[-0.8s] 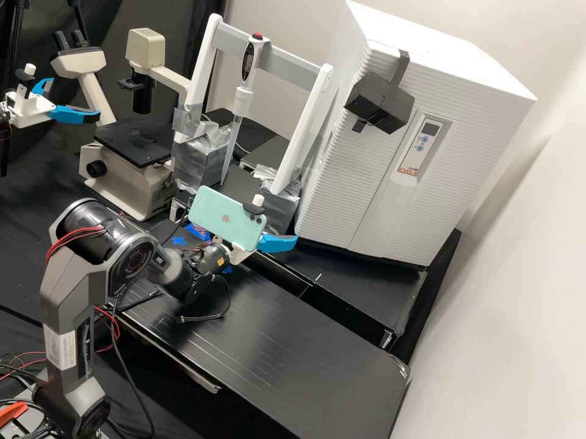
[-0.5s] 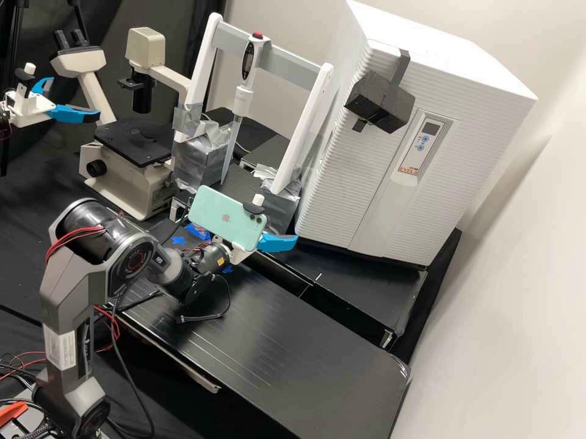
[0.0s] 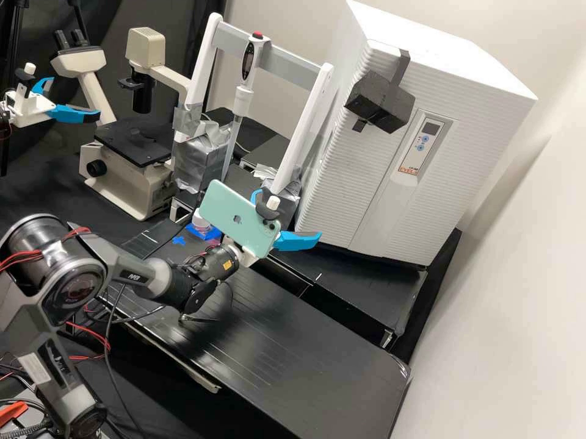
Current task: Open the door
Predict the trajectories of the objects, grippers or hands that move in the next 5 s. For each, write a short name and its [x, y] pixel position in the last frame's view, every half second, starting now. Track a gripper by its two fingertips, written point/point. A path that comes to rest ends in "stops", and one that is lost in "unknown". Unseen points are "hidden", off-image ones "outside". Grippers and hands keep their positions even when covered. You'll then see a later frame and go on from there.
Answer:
white incubator door: [407, 160] [407, 160] [407, 160] [407, 160] [407, 160] [407, 160] [407, 160] [407, 160] [408, 161] [411, 163] [417, 170]
right gripper: [266, 190]/[321, 233] [299, 155]/[357, 203] [322, 136]/[381, 187] [321, 129]/[378, 175] [324, 135]/[375, 174] [328, 138]/[372, 170] [337, 148]/[366, 163] [343, 155]/[362, 158] [344, 154]/[362, 158] [340, 149]/[362, 163] [346, 163]/[366, 179]

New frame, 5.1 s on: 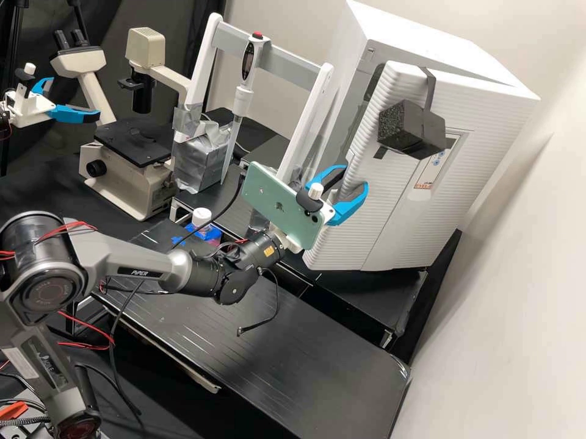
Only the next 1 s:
white incubator door: [418, 171] [430, 183] [436, 189]
right gripper: [348, 166]/[367, 182] [370, 198]/[381, 212] [352, 206]/[365, 225]

